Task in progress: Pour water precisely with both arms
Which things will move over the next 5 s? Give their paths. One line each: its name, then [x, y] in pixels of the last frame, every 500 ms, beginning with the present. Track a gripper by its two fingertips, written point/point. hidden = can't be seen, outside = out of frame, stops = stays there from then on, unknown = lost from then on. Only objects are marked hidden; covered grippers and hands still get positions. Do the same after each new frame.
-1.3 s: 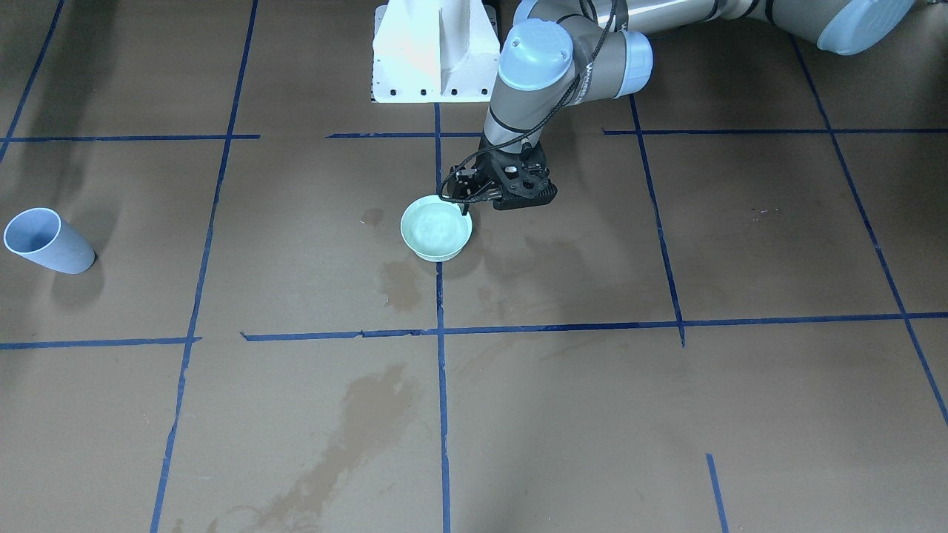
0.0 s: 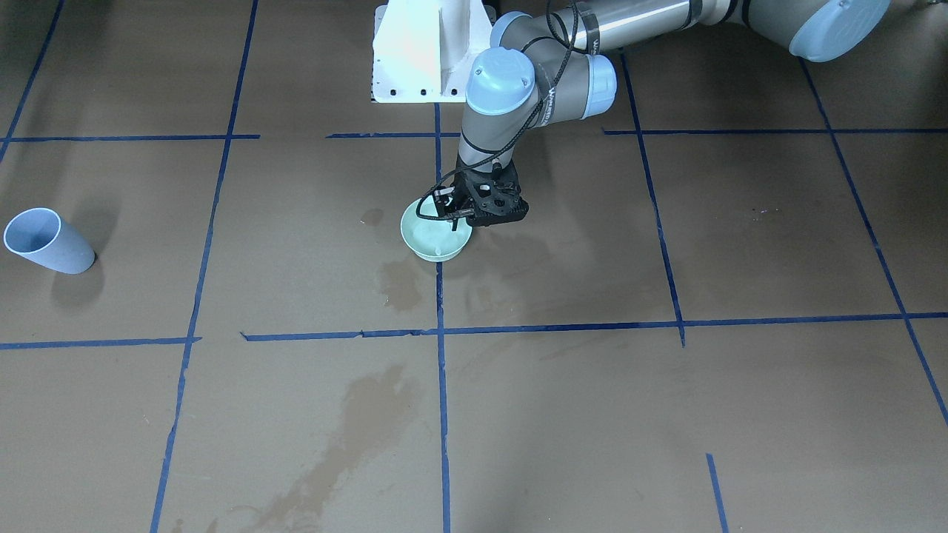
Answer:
pale green bowl: [436, 228] [437, 227] [439, 227] [464, 225] [501, 224] [538, 222] [608, 226] [685, 226] [750, 227] [777, 238] [781, 238]
robot's left gripper: [482, 221]/[456, 224] [473, 222]/[464, 223] [469, 223]/[468, 223] [490, 219]/[489, 219] [521, 217]/[520, 217] [562, 221]/[560, 222] [631, 229]/[629, 229] [719, 227]/[717, 227] [770, 230]/[769, 230] [795, 239]/[793, 239] [803, 237]/[801, 237]

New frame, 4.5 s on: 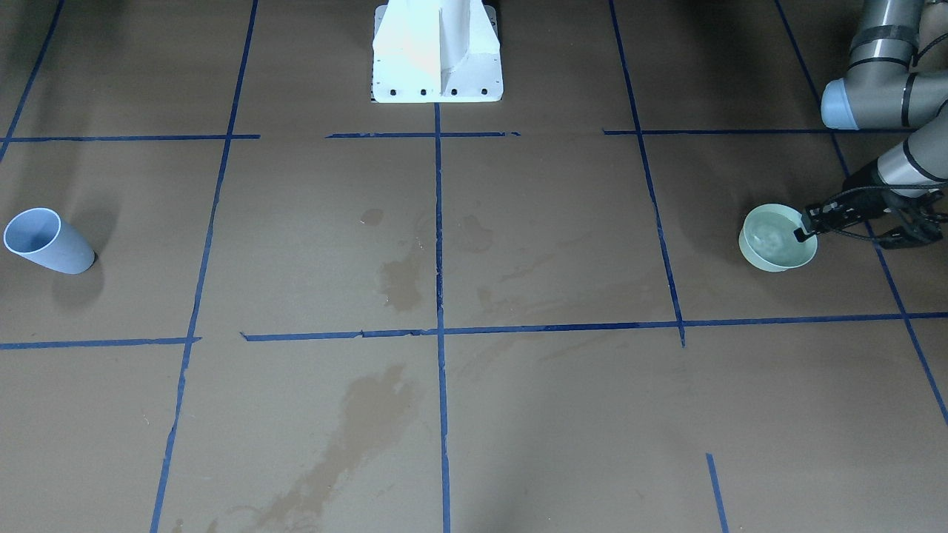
robot's left gripper: [795, 239]/[794, 239] [803, 237]/[802, 237] [806, 237]/[805, 237] [819, 235]/[800, 238] [868, 234]/[832, 239] [902, 211]/[862, 209] outside/[917, 194] outside outside outside outside

